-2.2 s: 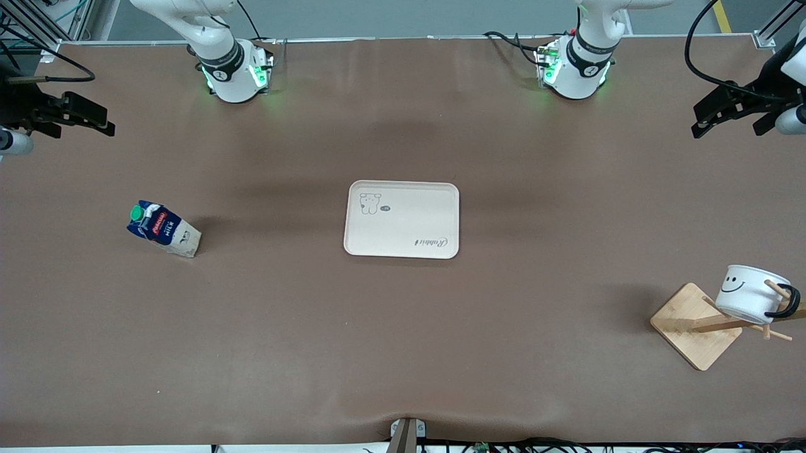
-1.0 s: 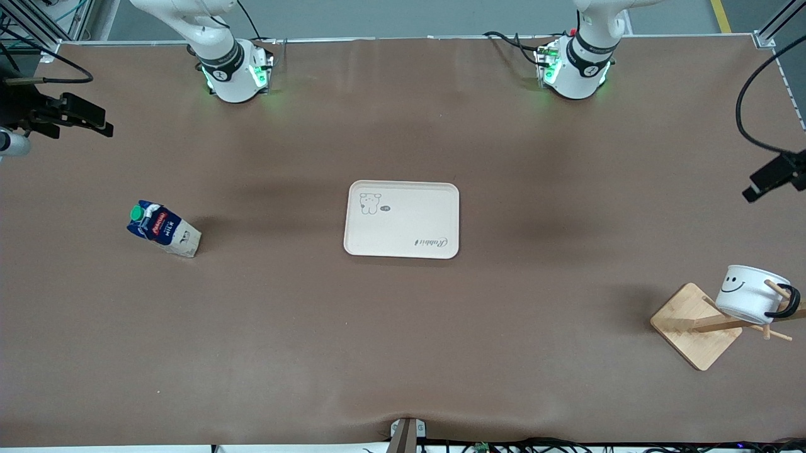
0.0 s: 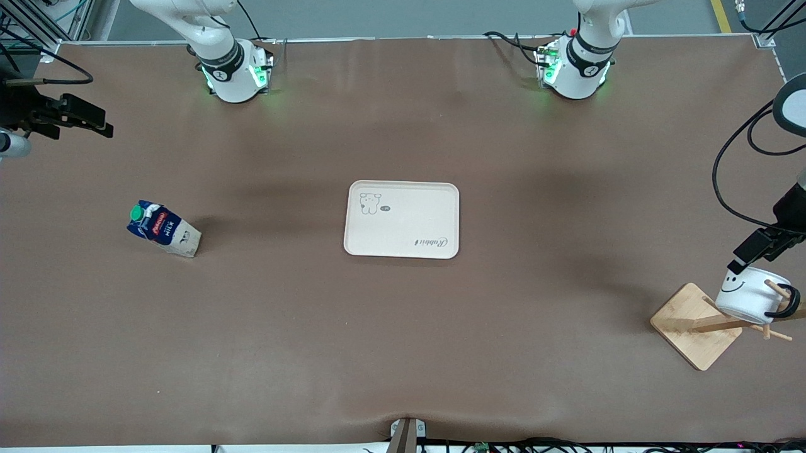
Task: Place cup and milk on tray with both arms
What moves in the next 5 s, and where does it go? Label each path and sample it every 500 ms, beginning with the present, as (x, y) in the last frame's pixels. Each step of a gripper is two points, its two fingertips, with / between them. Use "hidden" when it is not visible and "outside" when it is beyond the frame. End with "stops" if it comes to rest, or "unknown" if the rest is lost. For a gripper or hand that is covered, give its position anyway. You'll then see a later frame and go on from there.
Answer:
white smiley mug: (756, 293) (756, 293) (756, 293) (756, 294) (756, 296) (756, 296) (760, 289) (754, 272) (737, 250) (675, 239) (602, 231)
robot's left gripper: (735, 271)/(764, 259) (742, 278)/(769, 267) (742, 285)/(767, 275) (737, 291)/(760, 282) (734, 293)/(756, 285) (735, 294)/(750, 289) (739, 292)/(742, 292) (731, 278)/(733, 277) (716, 250)/(718, 250) (664, 249)/(666, 248) (585, 240)/(587, 239)
robot's right gripper: (61, 134)/(111, 132) (67, 141)/(115, 139) (85, 159)/(130, 158) (86, 169)/(129, 170) (88, 180)/(130, 185) (111, 200)/(149, 213) (109, 201)/(149, 214) (128, 207)/(164, 218) (126, 213)/(162, 224) (137, 217)/(159, 224) (134, 215)/(153, 221)

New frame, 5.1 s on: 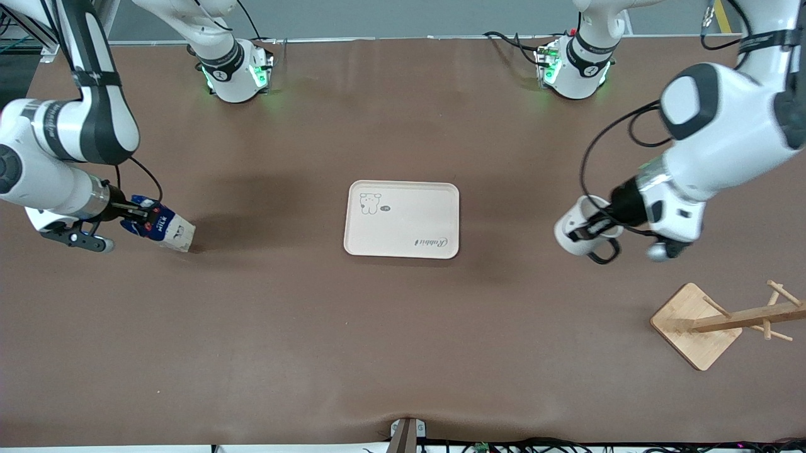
blue and white milk carton: (159, 224) (163, 205) (179, 204) (205, 205) (256, 216) (296, 221) (321, 219) (345, 218) (359, 214) (366, 209) (364, 205)
white smiley mug: (587, 229) (508, 208) (468, 200) hidden hidden hidden hidden hidden hidden (441, 200) (441, 200)
robot's left gripper: (570, 237)/(571, 236) (490, 216)/(492, 215) (448, 203)/(450, 202) (425, 206)/(426, 204) (426, 213)/(427, 212) (426, 211)/(428, 210) (426, 211)/(428, 209) (419, 219)/(432, 204) (422, 231)/(444, 205) (455, 250)/(477, 220) (528, 265)/(553, 234)
robot's right gripper: (131, 212)/(150, 217) (130, 193)/(150, 198) (139, 191)/(160, 195) (165, 191)/(187, 193) (229, 209)/(251, 212) (280, 202)/(301, 205) (307, 201)/(327, 204) (326, 203)/(345, 206) (342, 205)/(361, 208) (351, 197)/(370, 200) (342, 199)/(372, 202)

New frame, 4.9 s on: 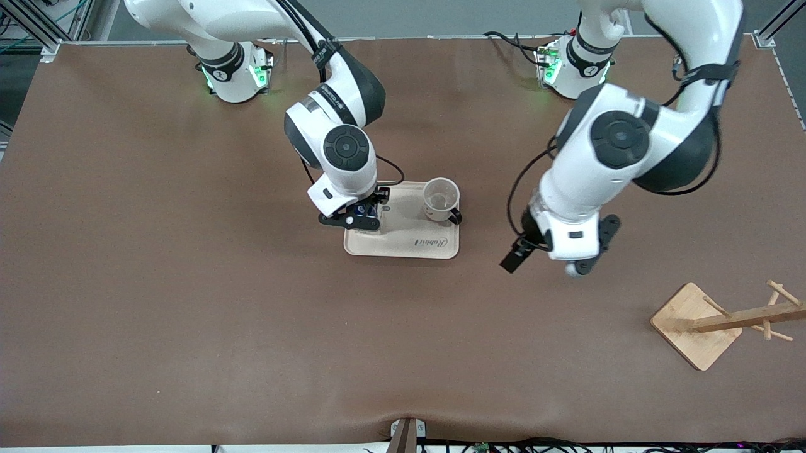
robot's left gripper: (506, 264)/(530, 233) (607, 260)/(638, 232) (654, 244)/(695, 223) (707, 210)/(758, 195) (717, 160)/(774, 150) (717, 147)/(771, 140) (699, 147)/(754, 141) (692, 140)/(746, 135) (686, 130)/(741, 126) stops
robot's right gripper: (345, 198)/(371, 201) (337, 200)/(373, 204) (316, 196)/(355, 203) (239, 205)/(282, 221) (140, 165)/(189, 176) (76, 158)/(128, 157) (51, 154)/(103, 148) (58, 154)/(109, 146) (62, 153)/(112, 145) (66, 151)/(116, 142) (70, 147)/(120, 138)

